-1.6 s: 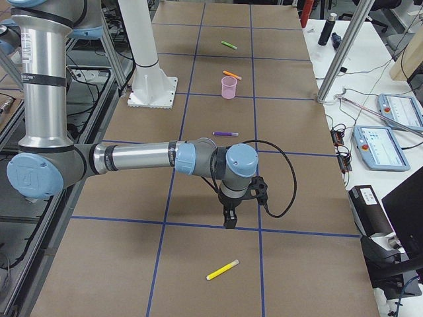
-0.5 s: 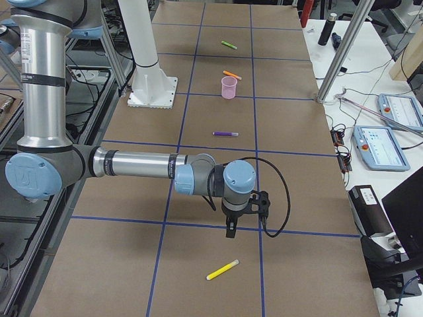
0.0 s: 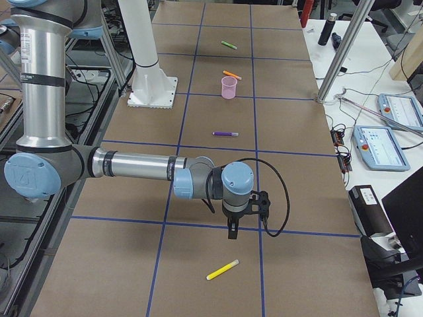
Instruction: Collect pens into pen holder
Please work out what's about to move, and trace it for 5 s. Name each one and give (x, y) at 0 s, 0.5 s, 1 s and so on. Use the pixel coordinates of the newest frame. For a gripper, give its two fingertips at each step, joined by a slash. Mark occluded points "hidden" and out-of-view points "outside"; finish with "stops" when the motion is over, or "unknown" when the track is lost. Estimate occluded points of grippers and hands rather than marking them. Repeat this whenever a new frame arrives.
robot's right gripper: (233, 209)/(232, 233) (231, 207)/(231, 230) (226, 213)/(229, 236) (222, 230)/(230, 252) (223, 243)/(232, 262) (222, 251)/(229, 269) (224, 255)/(230, 271) (224, 258)/(230, 273) (222, 262)/(227, 276) stops

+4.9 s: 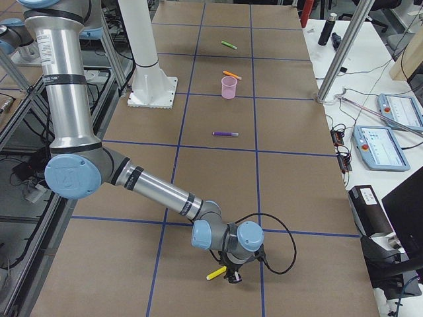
yellow pen: (223, 270) (223, 270) (223, 270) (222, 269) (226, 263) (240, 223) (250, 184) (250, 142) (246, 98) (241, 84) (236, 80)
robot's left gripper: outside outside outside outside outside outside (232, 6)/(230, 8) (239, 17)/(235, 21) (242, 24)/(237, 29) (241, 27)/(236, 33) (241, 28)/(236, 33)
robot's right gripper: (221, 263)/(226, 276) (222, 262)/(227, 275) (223, 261)/(228, 273) (222, 263)/(226, 272) (228, 258)/(230, 261) (245, 219)/(246, 223) (255, 176)/(255, 180) (251, 125)/(251, 128) (248, 89)/(247, 92) (243, 77)/(243, 80) (237, 77)/(236, 79)

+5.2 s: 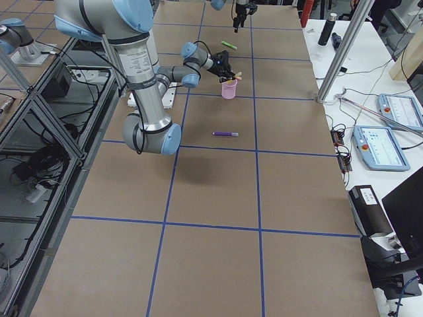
robot's left gripper: (241, 28)/(235, 33) (240, 30)/(234, 35) (240, 36)/(233, 42) (238, 41)/(229, 46) (233, 44)/(225, 48) (233, 45)/(226, 49) (233, 45)/(227, 49) (232, 47)/(228, 48) (232, 45)/(231, 46) (236, 43)/(234, 44) (237, 47)/(236, 48)
robot's right gripper: (235, 77)/(235, 79) (235, 73)/(235, 79) (236, 71)/(236, 81) (241, 84)/(240, 93) (241, 90)/(240, 100) (241, 92)/(240, 102) (241, 93)/(240, 103) (241, 94)/(240, 103) (241, 93)/(240, 103) (240, 95)/(239, 105) (239, 101)/(238, 111)

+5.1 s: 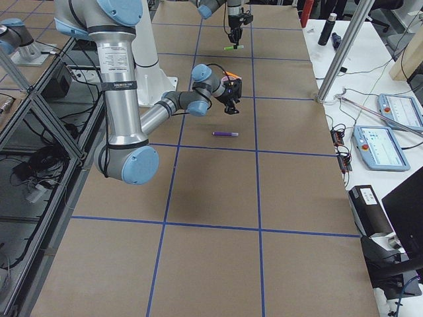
green pen: (233, 48) (233, 56) (233, 64) (232, 71) (231, 78) (229, 86) hidden hidden (229, 87) stops
robot's left gripper: (237, 49)/(235, 50) (235, 61)/(233, 62) (237, 65)/(235, 66) (235, 69)/(234, 71) (236, 73)/(234, 75) (238, 68)/(232, 74) (244, 59)/(238, 65) (250, 48)/(246, 53) (250, 45)/(248, 49) stops
robot's right gripper: (239, 102)/(238, 112) (240, 111)/(240, 121) (243, 115)/(242, 125) (243, 115)/(242, 126) (243, 117)/(242, 128) (243, 124)/(242, 134) (235, 127)/(234, 135) (231, 124)/(232, 131) (231, 125)/(231, 133) (232, 127)/(231, 135) (231, 128)/(230, 136)

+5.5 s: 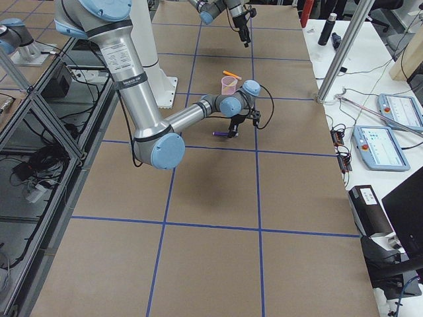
purple pen: (225, 133) (225, 133) (226, 133) (229, 123) (233, 111) (236, 87) (231, 75) (230, 78) (229, 83) (229, 88) hidden
robot's left gripper: (249, 44)/(247, 48) (249, 44)/(247, 48) (249, 43)/(247, 48) (249, 43)/(247, 47) (246, 40)/(244, 44) (242, 42)/(240, 46) (241, 42)/(239, 46) (240, 43)/(238, 47) (240, 48)/(237, 52) (240, 54)/(236, 60) (237, 60)/(229, 67)
robot's right gripper: (230, 130)/(229, 137) (229, 131)/(228, 137) (228, 131)/(227, 137) (228, 132)/(227, 134) (236, 107)/(236, 109) (236, 84)/(235, 87) (232, 74)/(231, 76) (232, 74)/(231, 77) (230, 74)/(229, 78) (230, 72)/(227, 81) (234, 89)/(231, 98)

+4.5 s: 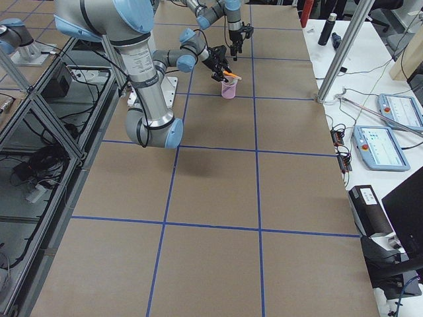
orange pen: (232, 75) (232, 75) (232, 75) (232, 75) (232, 75) (232, 75) (232, 75) (233, 74) (234, 73) (237, 69) (241, 65)
robot's left gripper: (240, 54)/(236, 61) (236, 61)/(228, 68) (233, 68)/(224, 74) (234, 71)/(226, 77) (236, 72)/(230, 77) (237, 74)/(231, 78) (237, 75)/(233, 78) (236, 76)/(233, 78) (237, 75)/(235, 76) (242, 68)/(241, 69) (246, 65)/(244, 66)
robot's right gripper: (230, 73)/(228, 82) (234, 91)/(231, 99) (235, 107)/(232, 115) (235, 120)/(233, 129) (233, 126)/(231, 135) stops

